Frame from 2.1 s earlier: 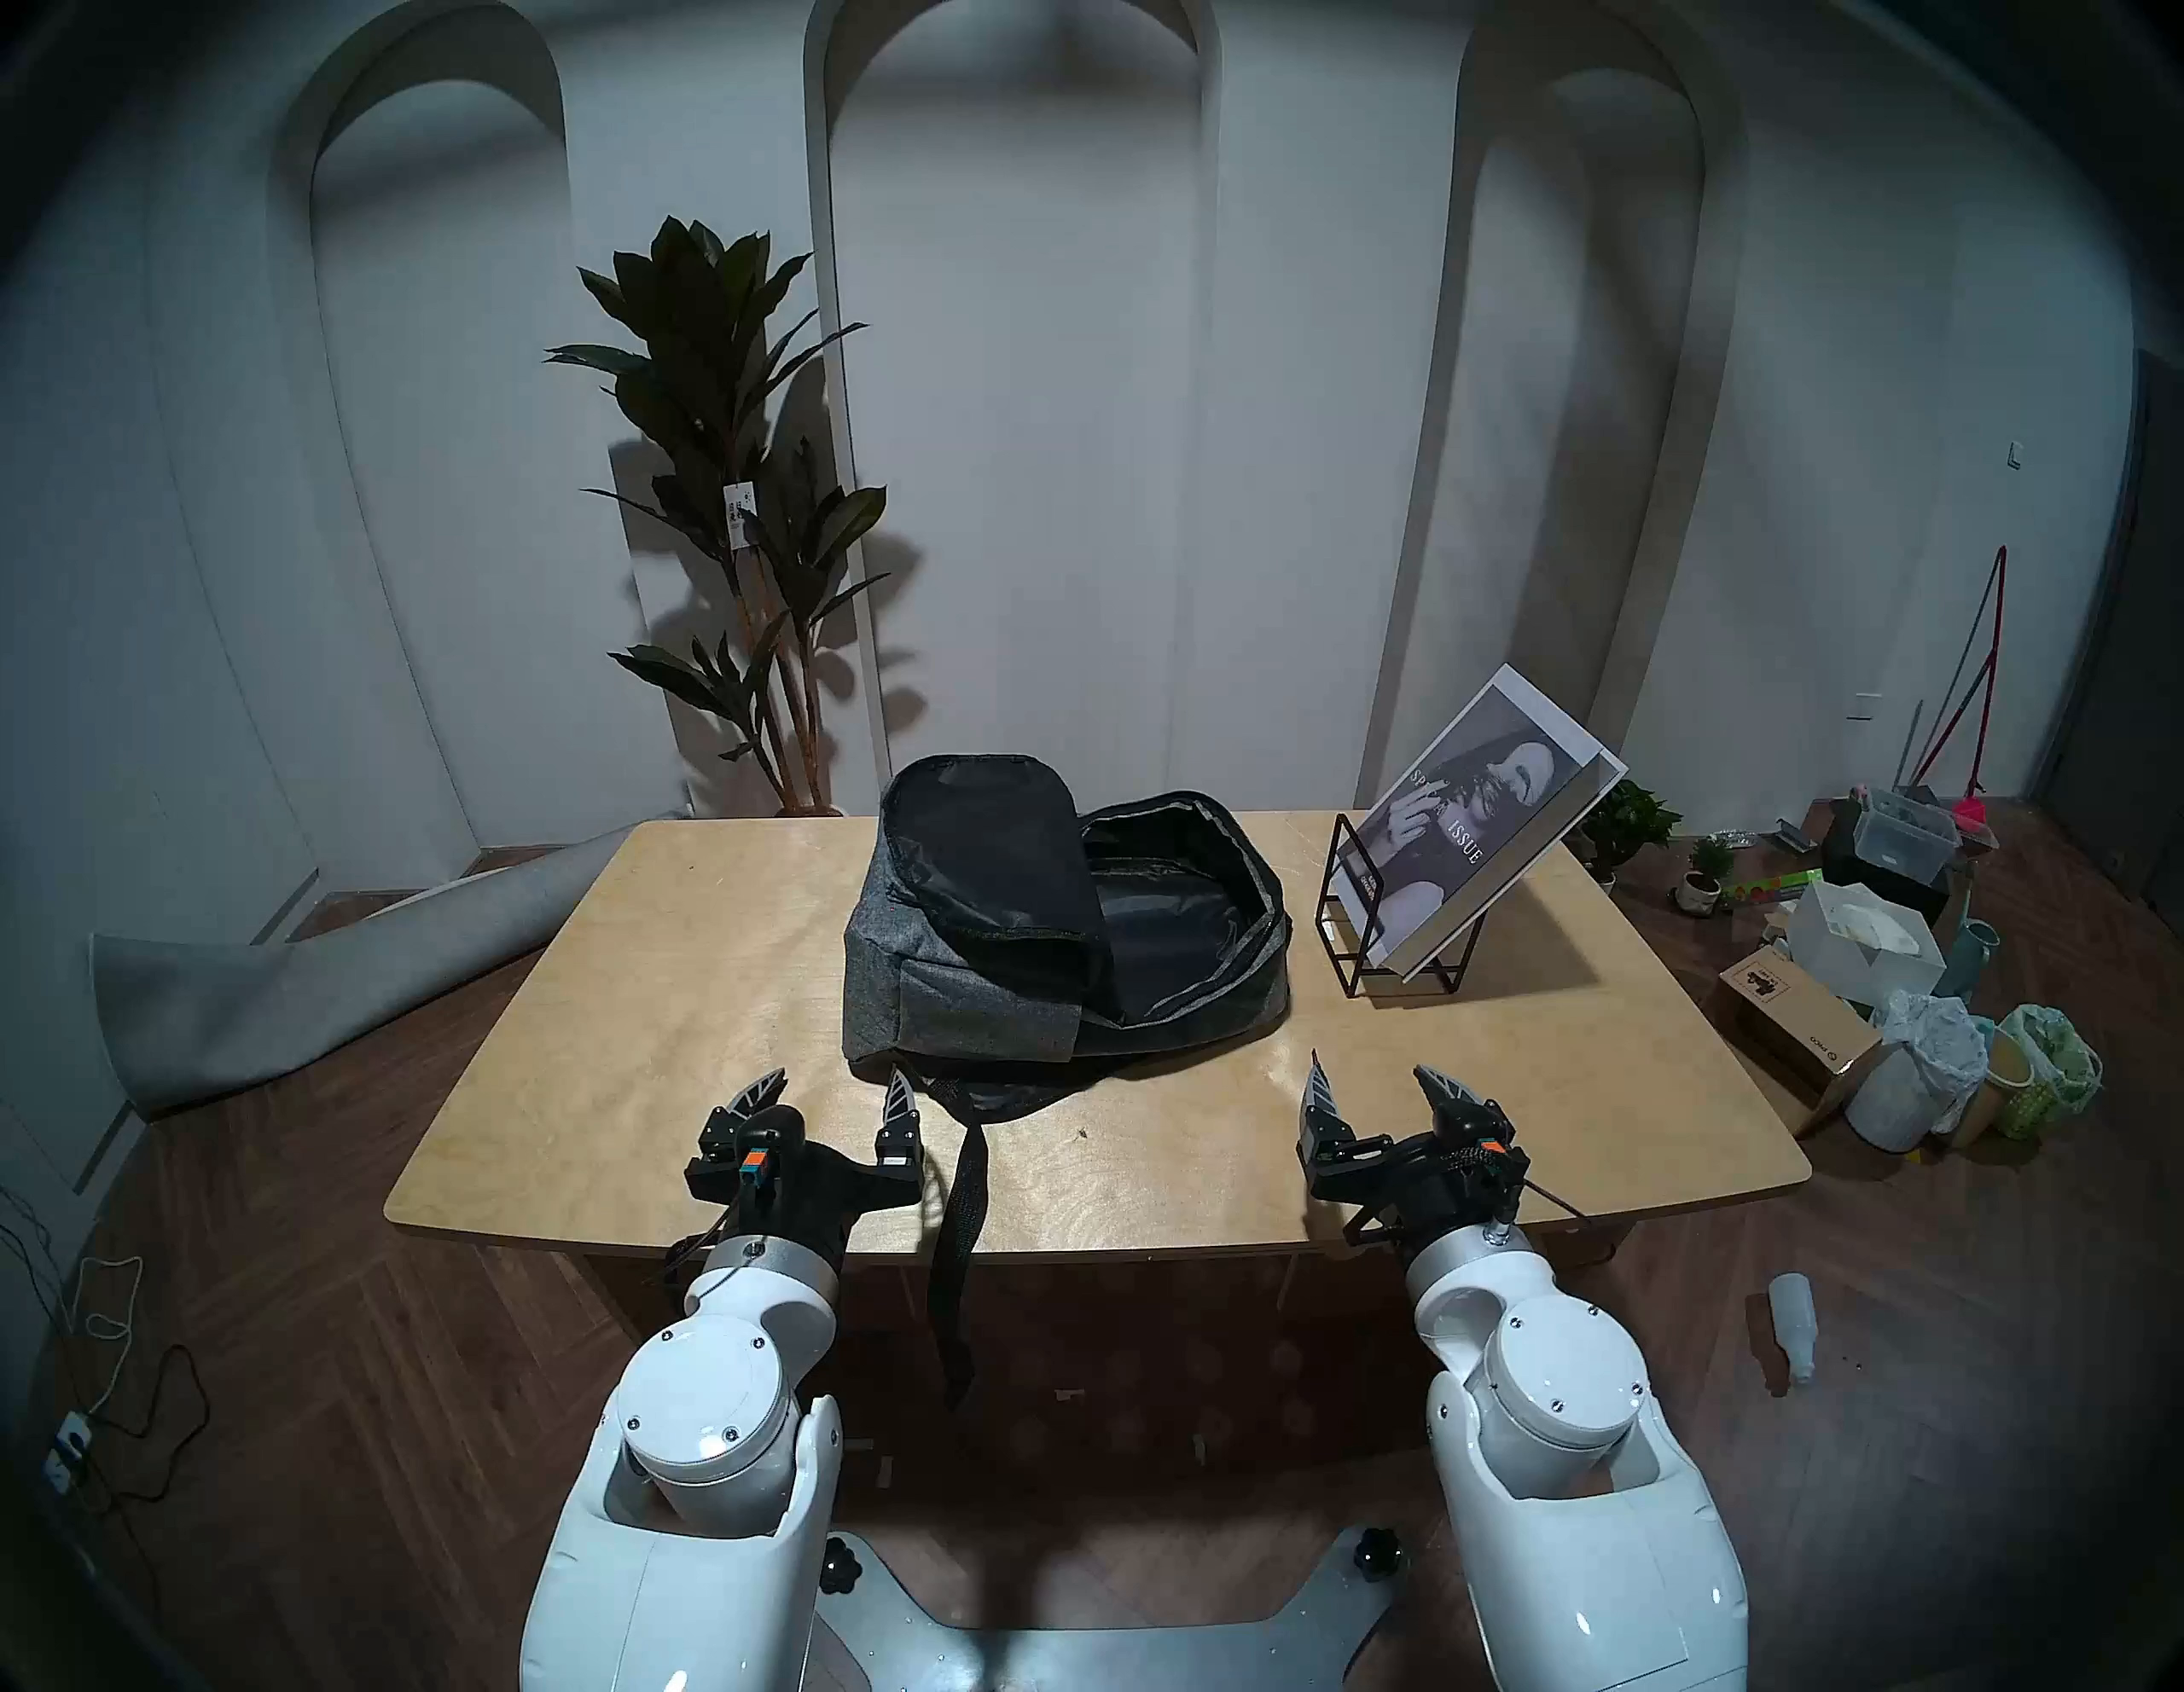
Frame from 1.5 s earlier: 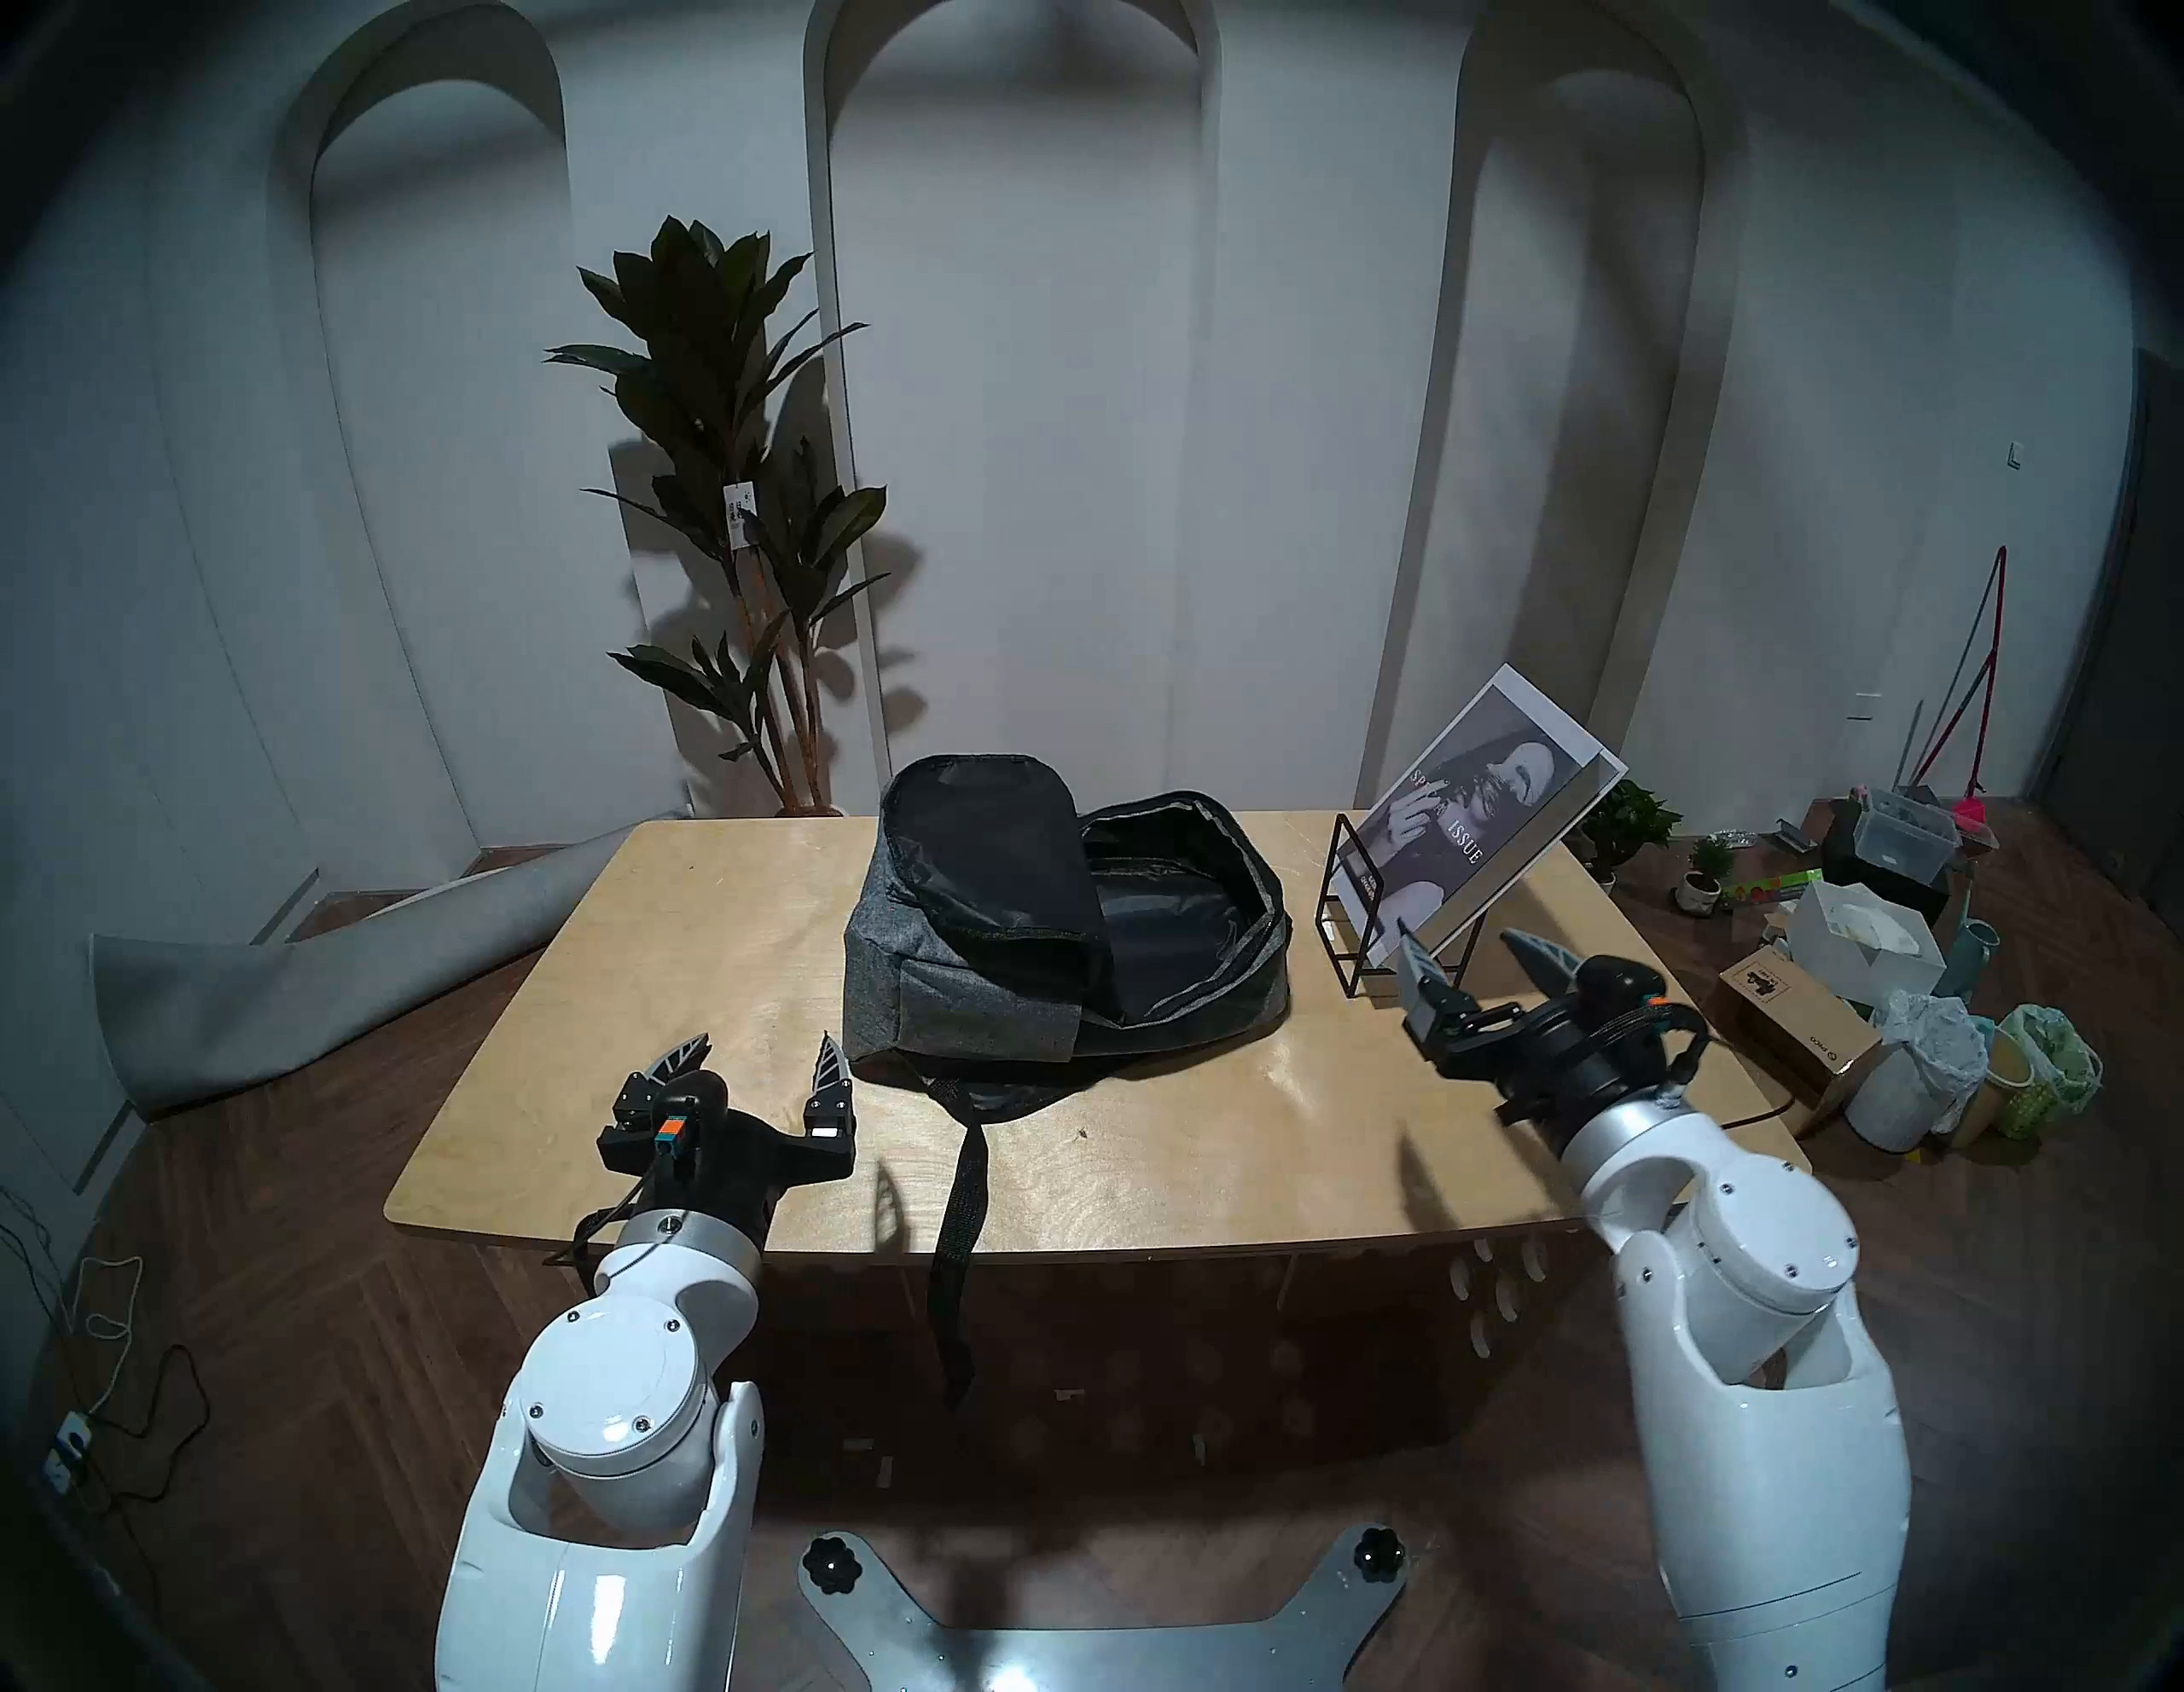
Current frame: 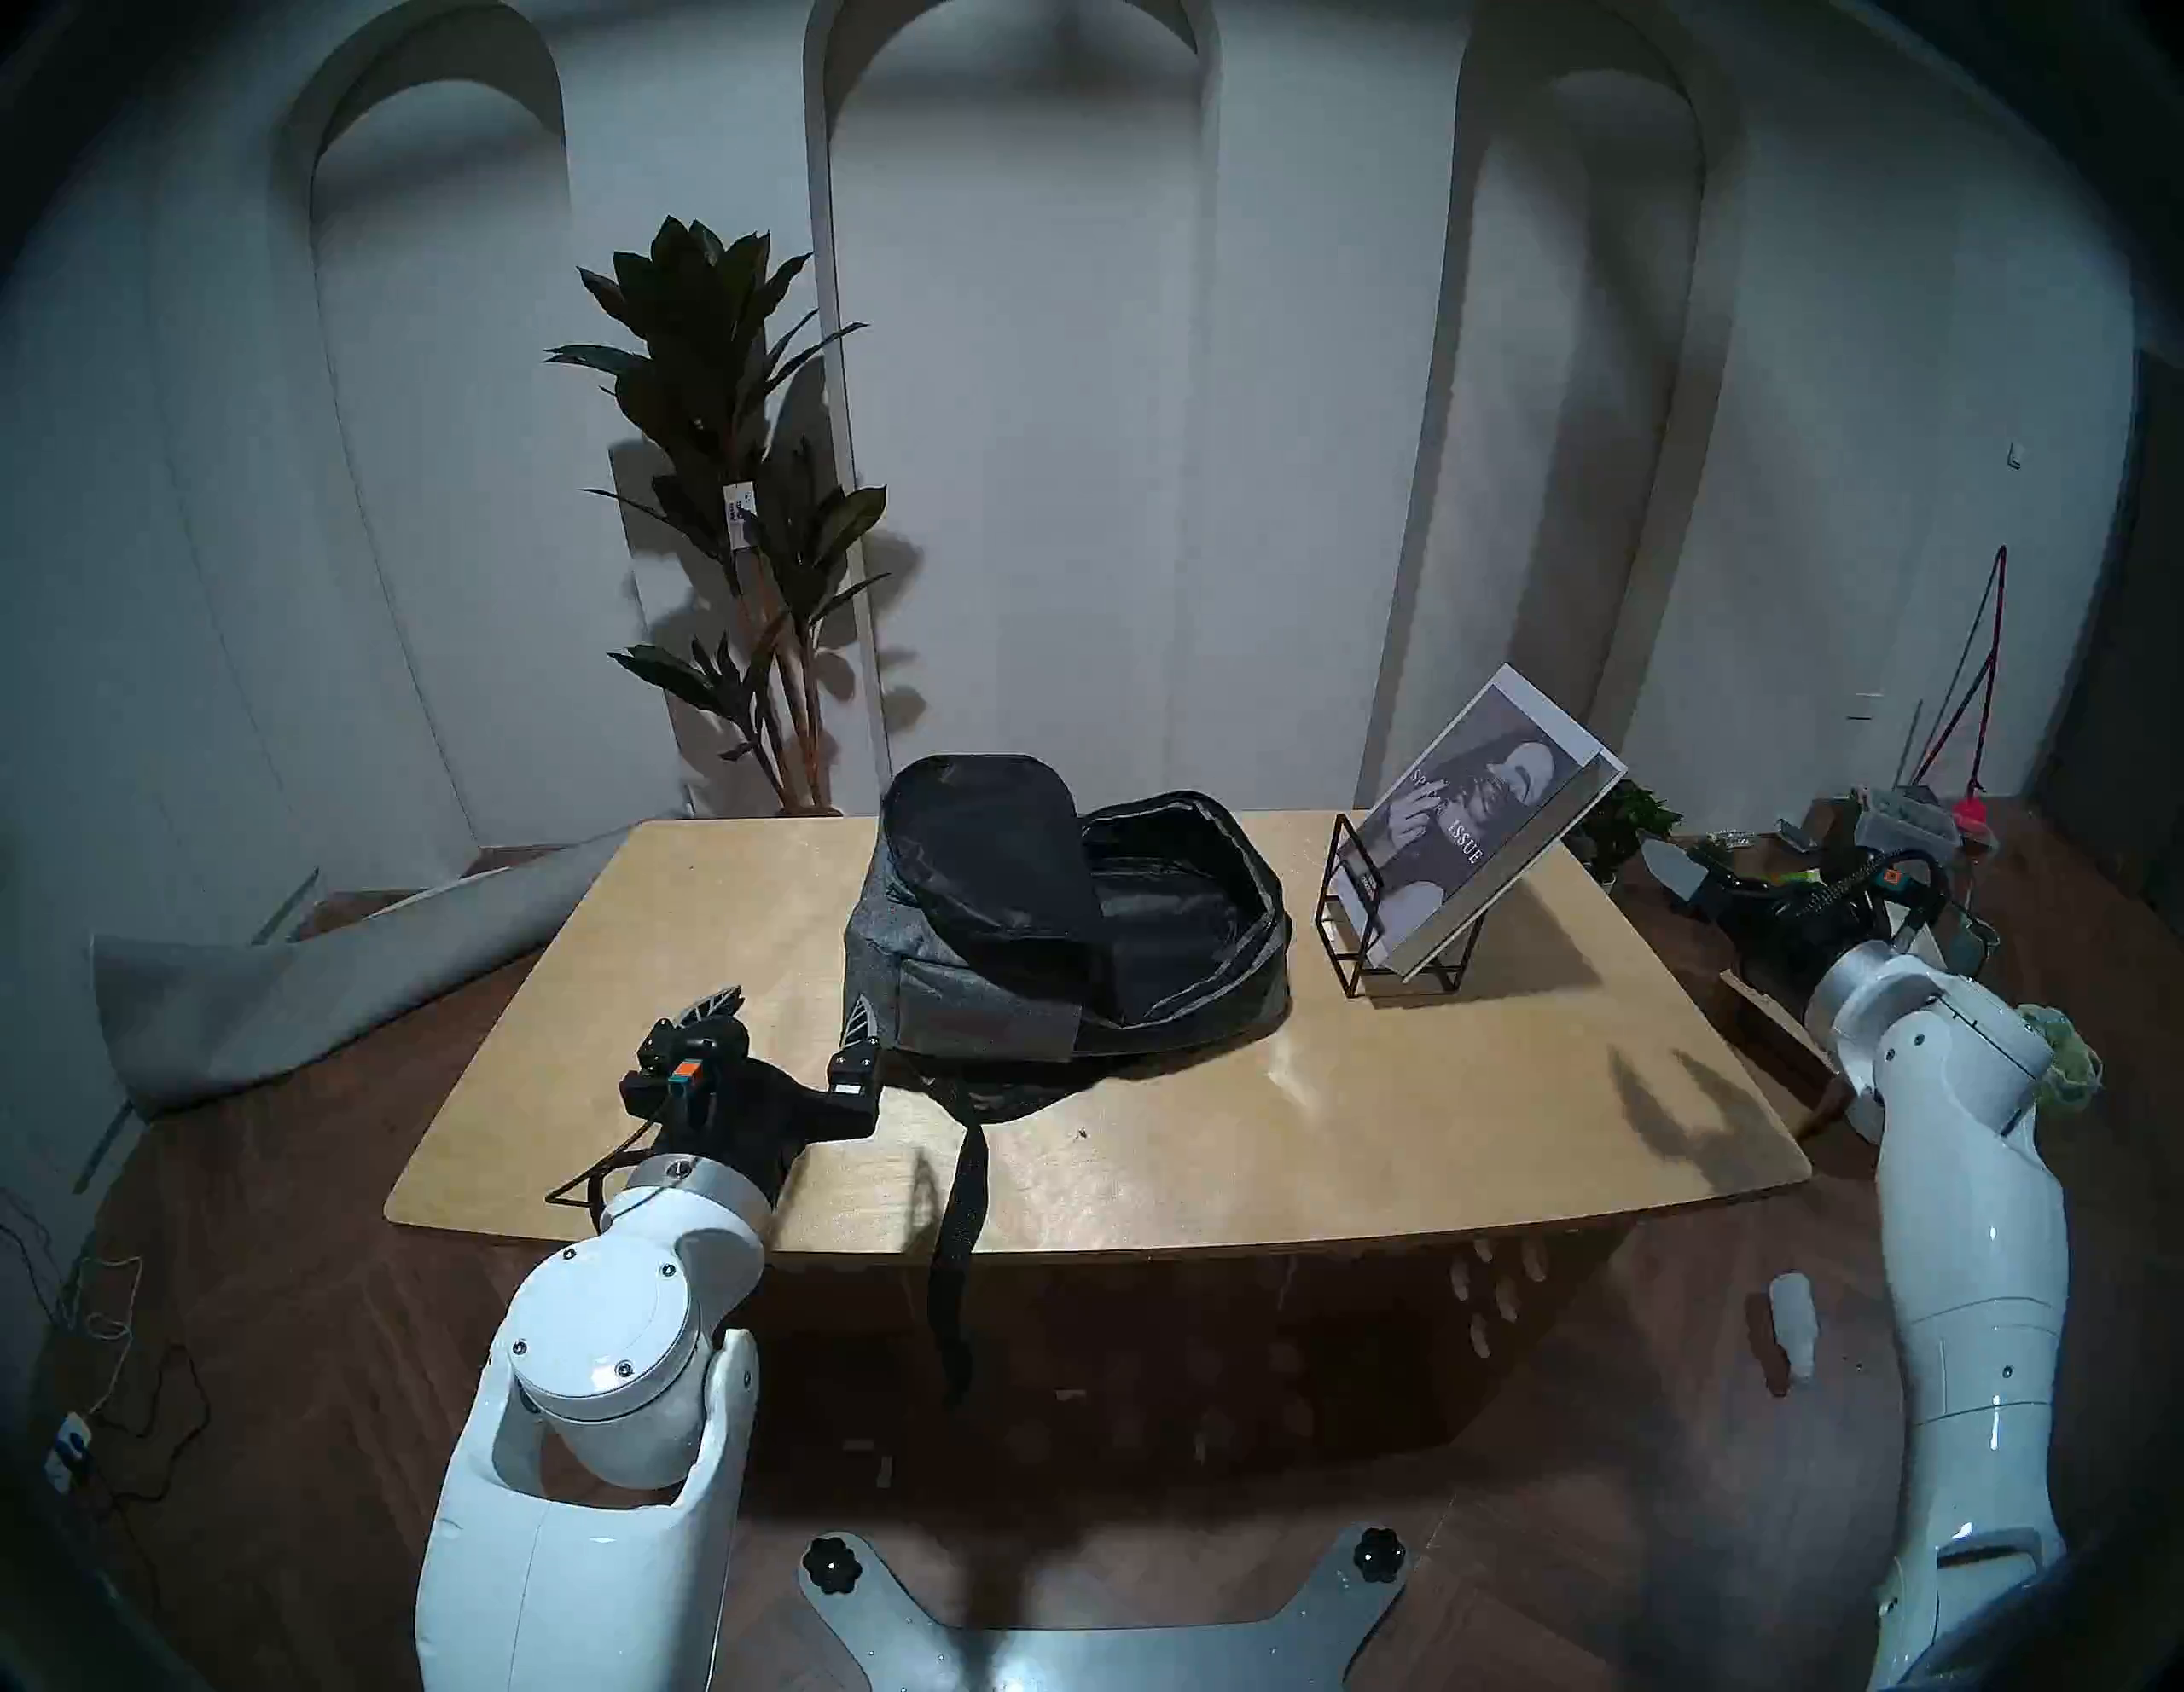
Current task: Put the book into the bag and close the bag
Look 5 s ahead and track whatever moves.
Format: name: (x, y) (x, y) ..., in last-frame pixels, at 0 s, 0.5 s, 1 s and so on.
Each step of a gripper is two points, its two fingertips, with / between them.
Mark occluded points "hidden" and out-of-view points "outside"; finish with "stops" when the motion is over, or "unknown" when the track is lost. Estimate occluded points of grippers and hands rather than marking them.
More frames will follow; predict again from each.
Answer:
book with portrait cover: (1467, 826) (1467, 826) (1466, 825) (1461, 823) (1464, 826) (1464, 826) (1465, 825) (1468, 821) (1481, 797) (1517, 736) (1575, 651)
robot's right gripper: (1688, 865)/(1628, 835) (1632, 807)/(1577, 777) (1601, 773)/(1545, 743) (1576, 744)/(1515, 718) (1595, 776)/(1532, 750) (1578, 792)/(1514, 766) (1573, 798)/(1509, 771) (1554, 775)/(1526, 764) (1555, 766)/(1532, 756) (1594, 690)/(1572, 681) (1677, 590)/(1651, 580)

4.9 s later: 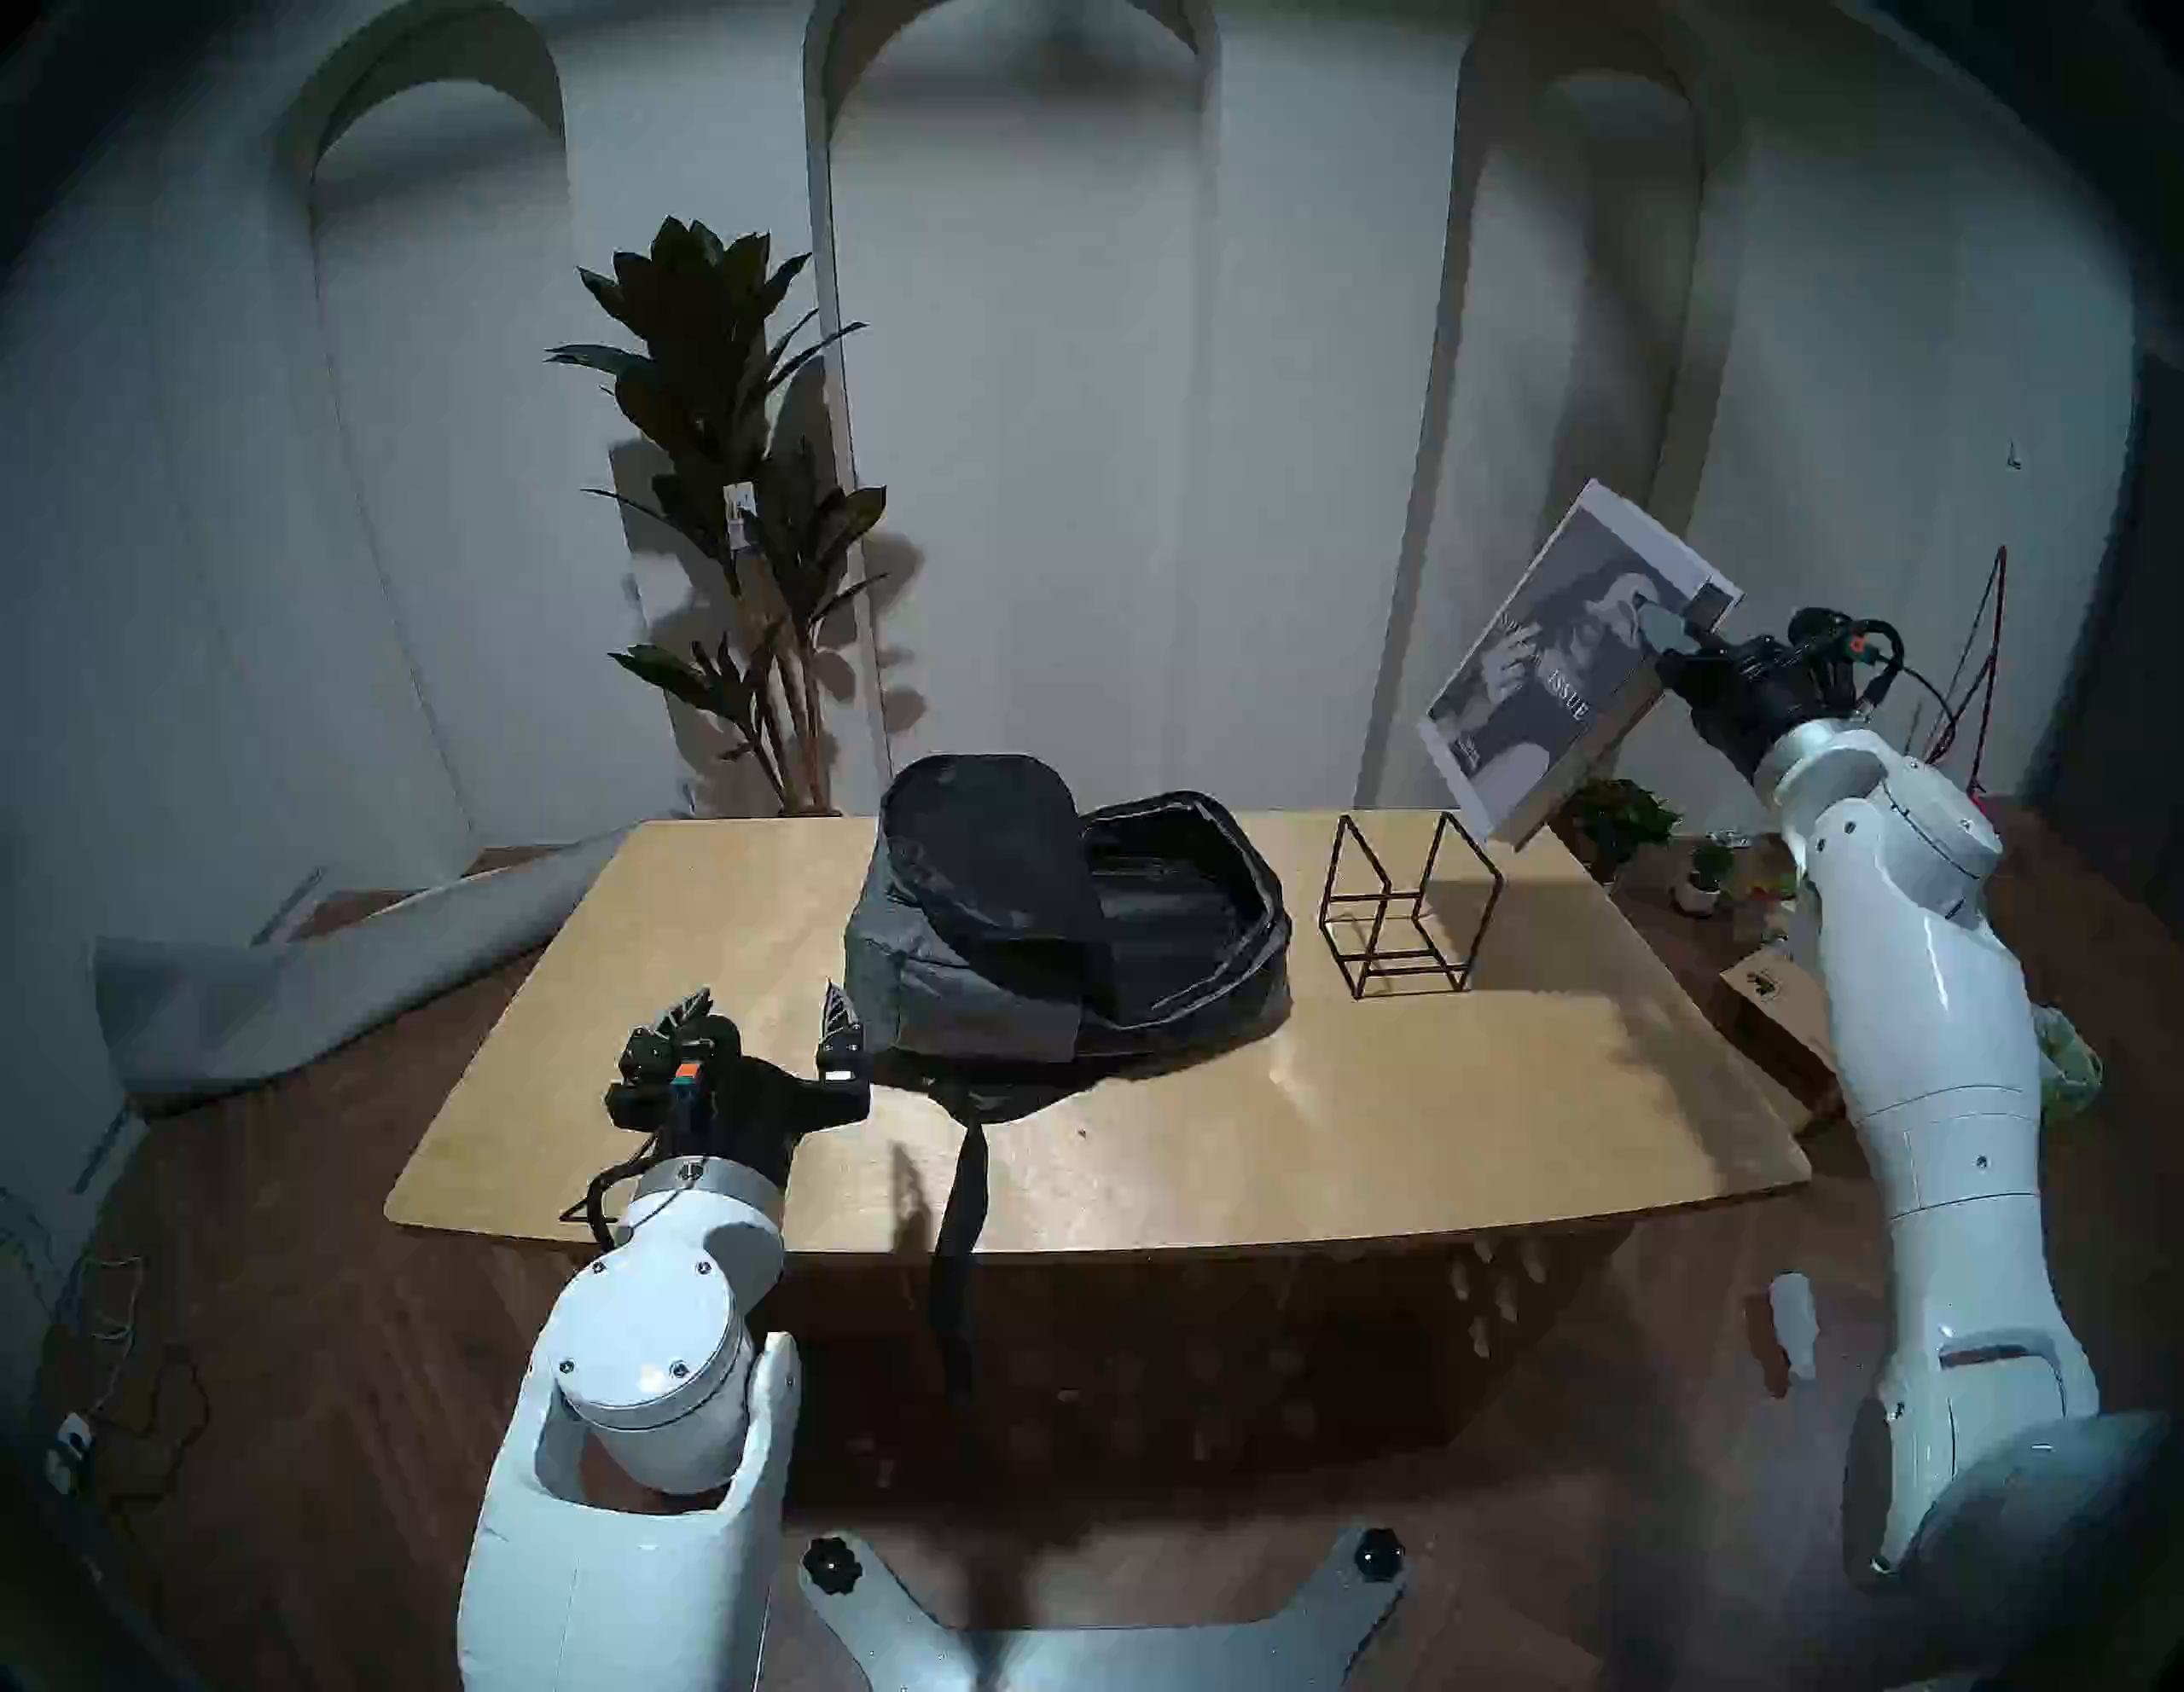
book with portrait cover: (1577, 662) (1570, 607) (1421, 684) (1273, 761) (1239, 792) (1211, 823) (1184, 849) (1160, 873) (1138, 884) (1117, 888) (1104, 895)
robot's left gripper: (703, 996)/(821, 993) (687, 995)/(804, 990) (668, 999)/(786, 993) (640, 1009)/(760, 1002) (629, 1010)/(748, 1001) (626, 1009)/(745, 999) (616, 1012)/(735, 1000) stops
robot's right gripper: (1662, 608)/(1637, 599) (1675, 558)/(1653, 543) (1466, 623)/(1448, 604) (1369, 736)/(1354, 714) (1322, 777)/(1309, 755) (1292, 805)/(1277, 785) (1262, 824)/(1248, 804) (1231, 858)/(1216, 838) (1205, 880)/(1190, 861) (1176, 898)/(1160, 879) (1161, 917)/(1144, 897)

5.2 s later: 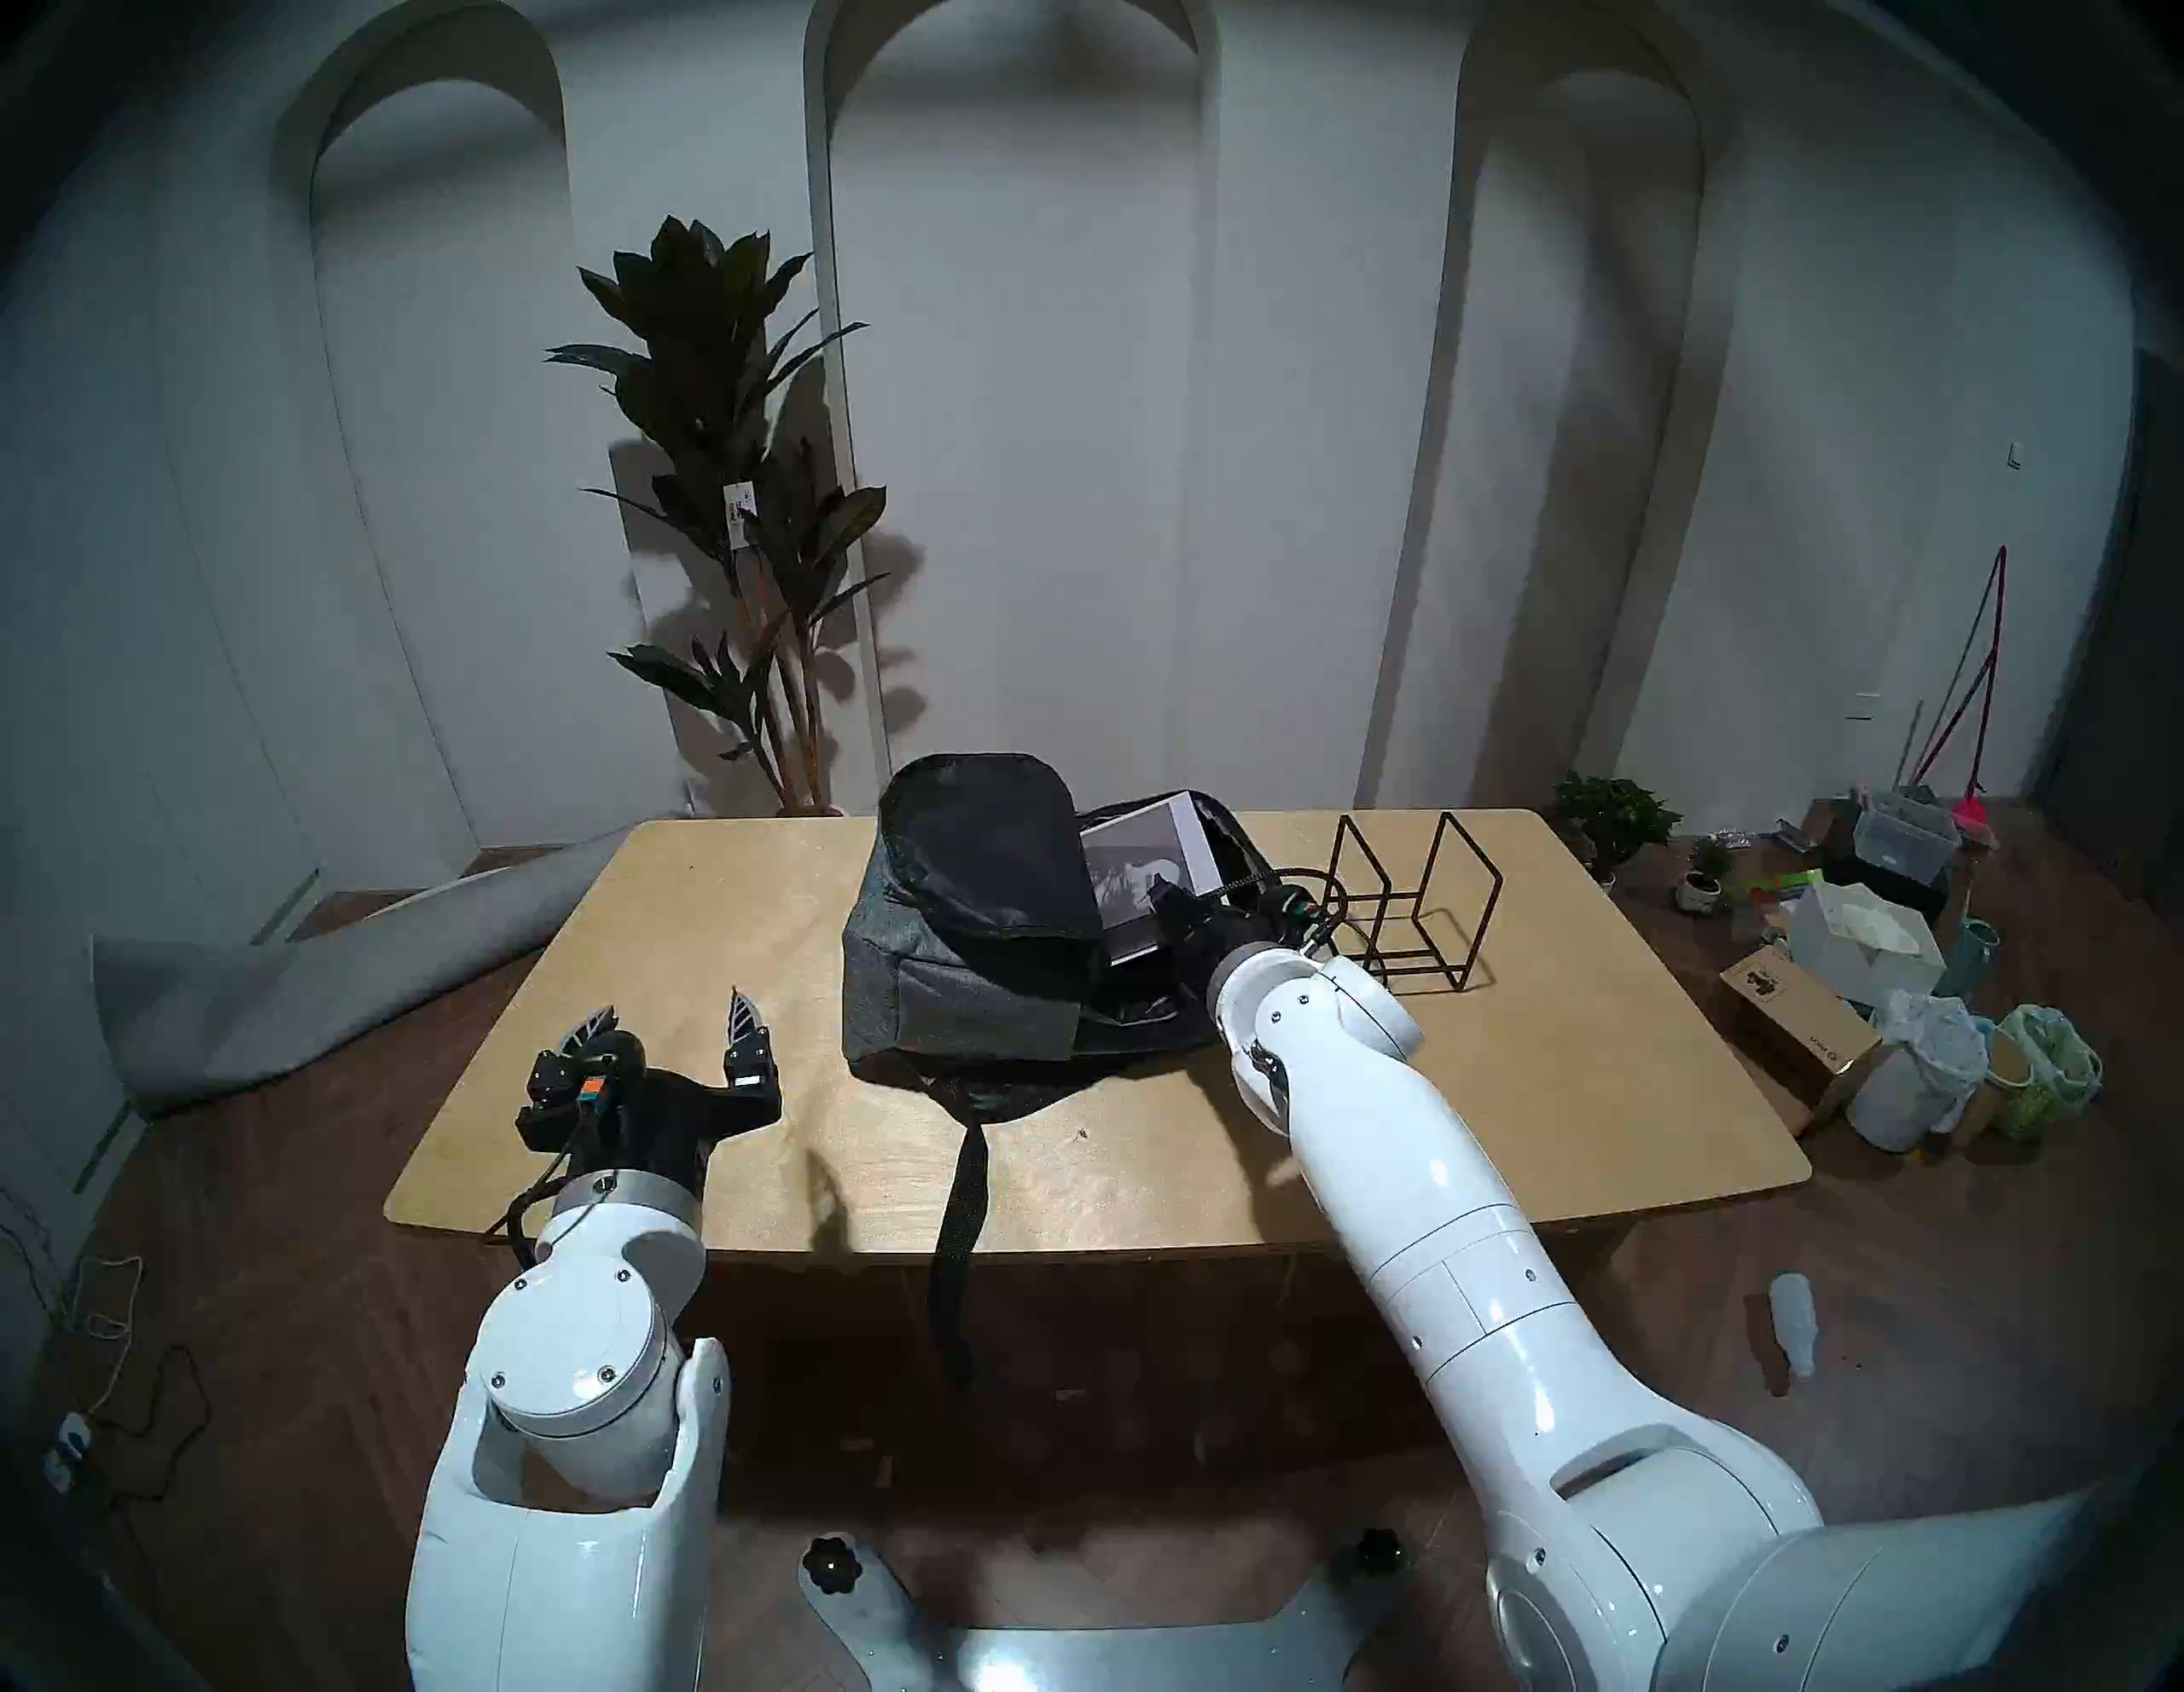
robot's left gripper: (606, 1014)/(726, 1001) (608, 1012)/(728, 1000) (618, 1008)/(738, 996) (618, 991)/(739, 979) (661, 885)/(783, 870) (803, 902)/(917, 918) (806, 867)/(918, 894) (785, 823)/(895, 804) (817, 854)/(889, 799) (854, 862)/(893, 784) (862, 836)/(892, 751)
robot's right gripper: (1159, 920)/(1142, 900) (1178, 940)/(1128, 881) (1205, 903)/(1155, 840) (1249, 870)/(1200, 803) (1492, 701)/(1435, 635) (1653, 685)/(1579, 635) (1678, 710)/(1597, 678) (1680, 696)/(1597, 669) (1677, 682)/(1592, 659) stops

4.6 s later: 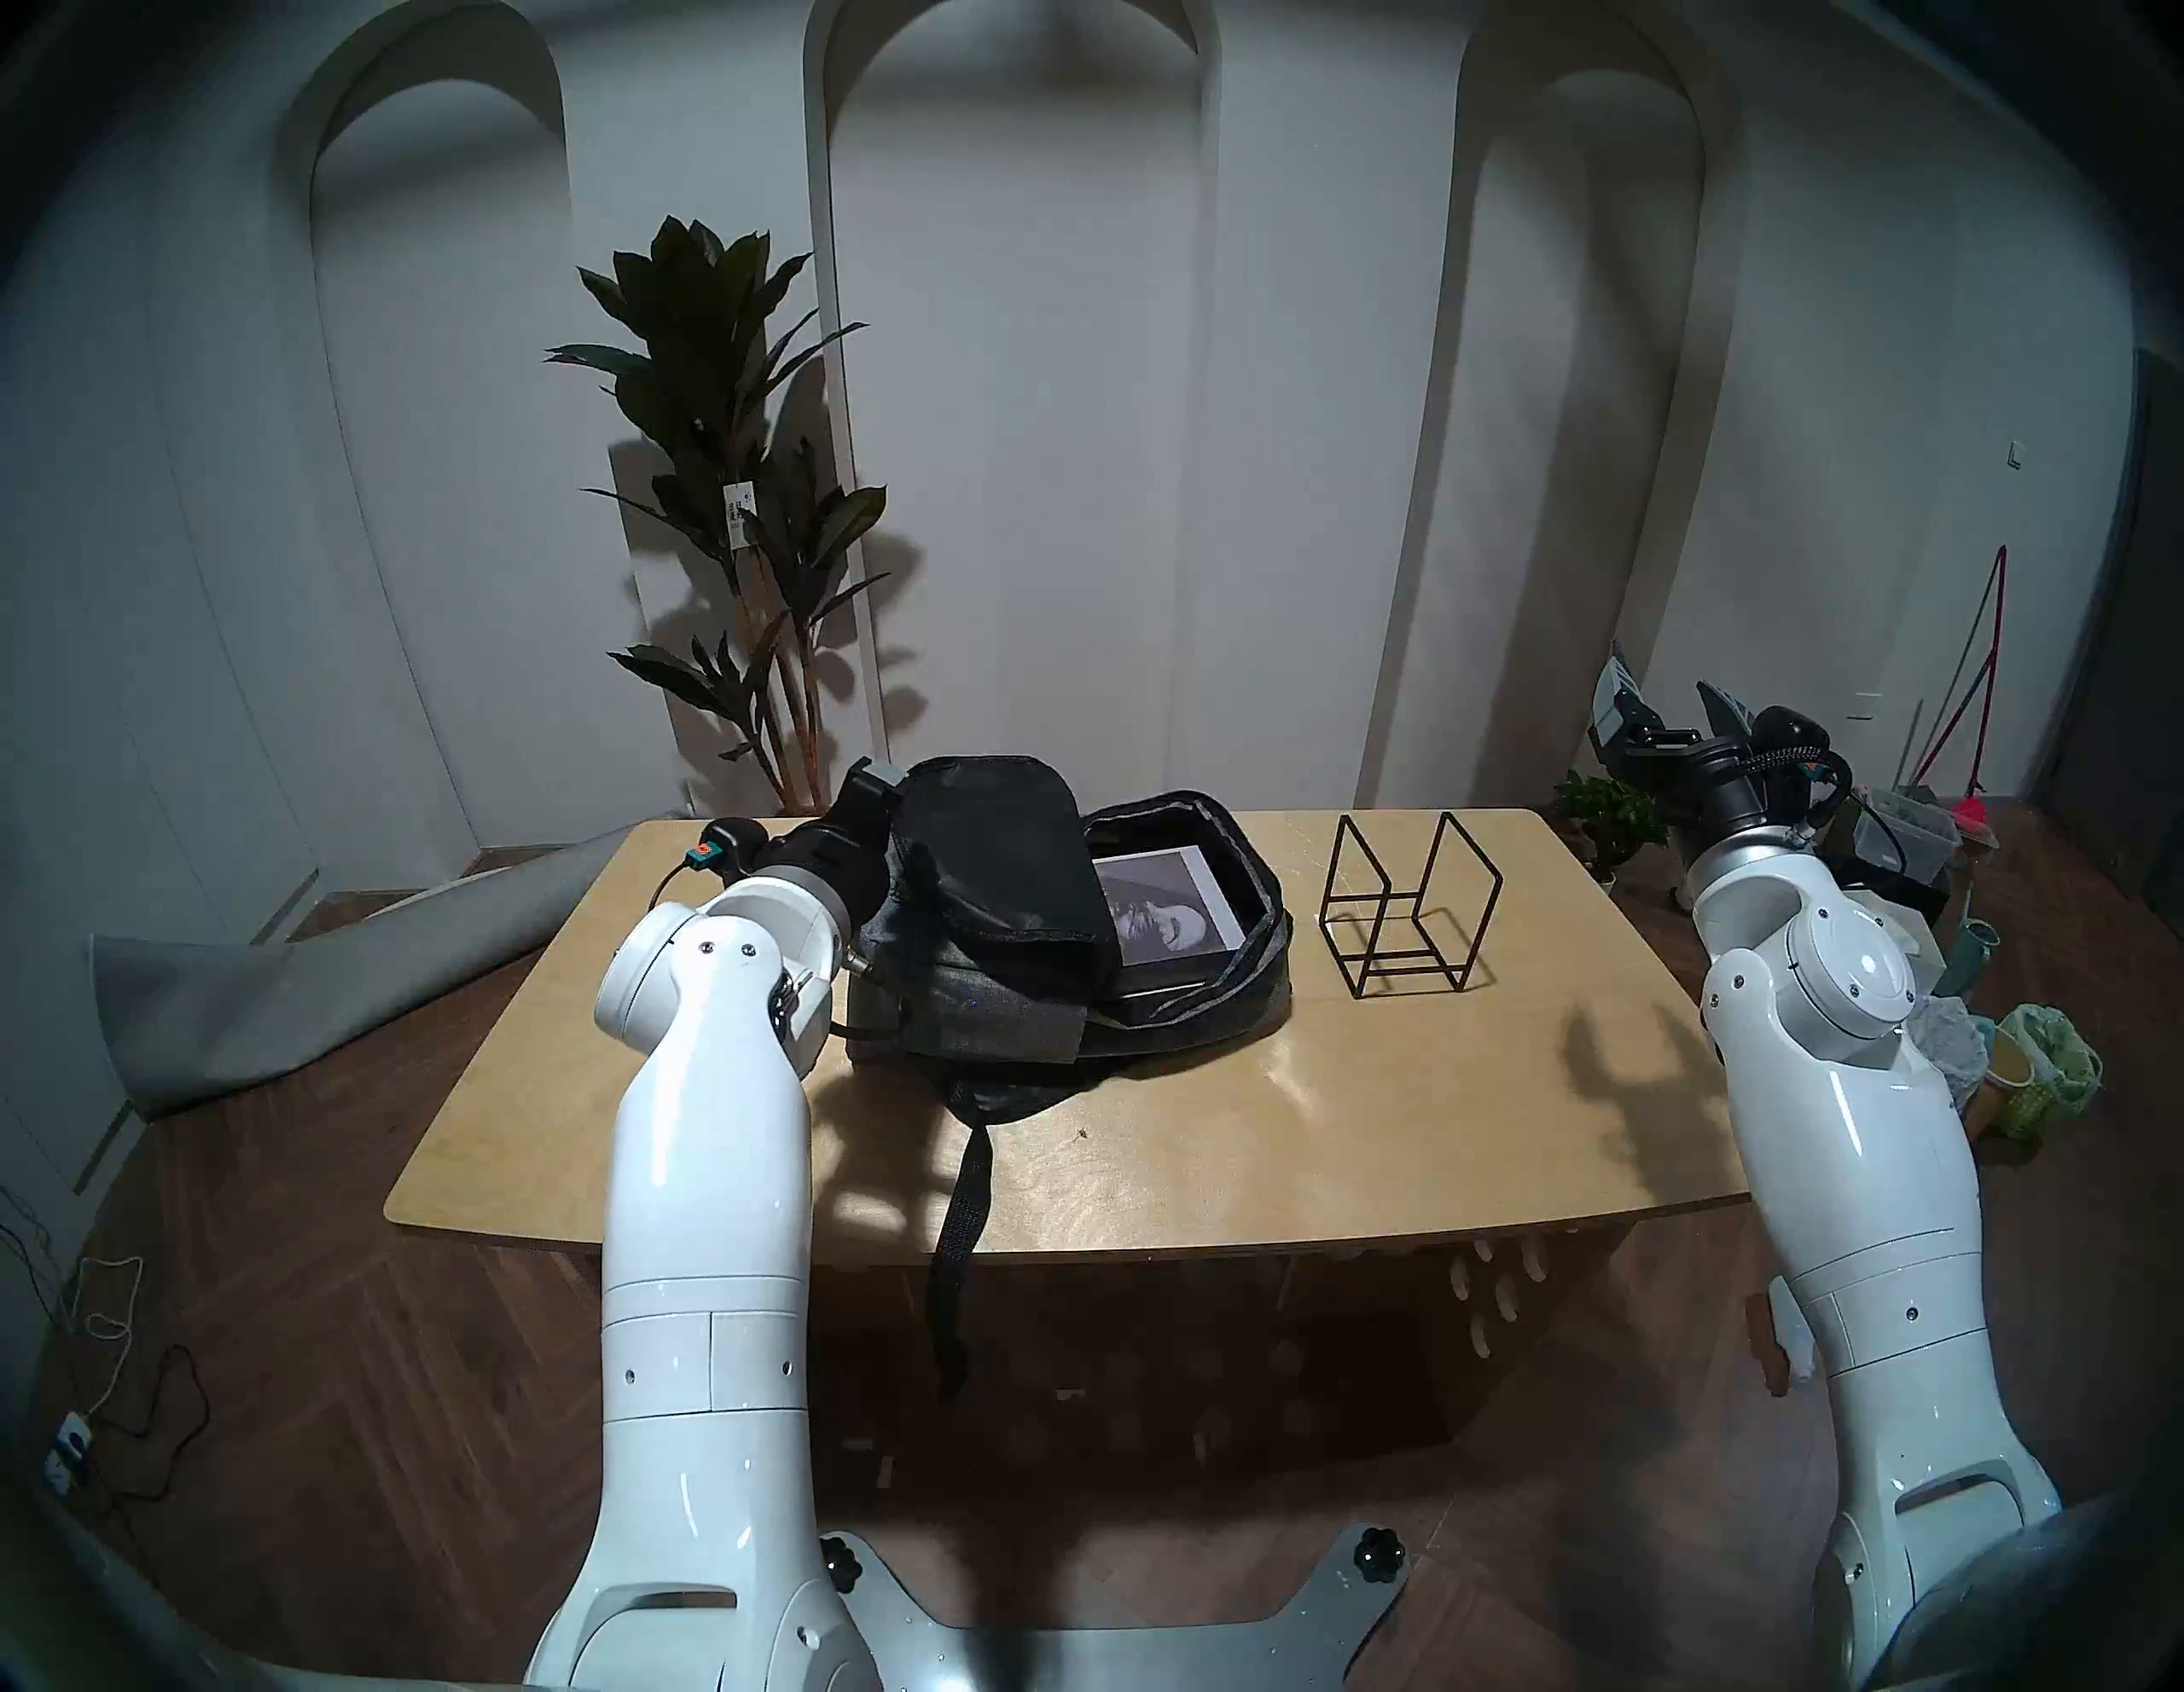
robot's left gripper: (853, 859)/(887, 779) (871, 836)/(901, 752) (872, 826)/(911, 745) (874, 824)/(921, 748) (873, 834)/(922, 760) (873, 845)/(923, 772) (901, 843)/(951, 772) (892, 834)/(947, 766) (905, 830)/(963, 764) (922, 829)/(983, 766) (956, 829)/(984, 803)

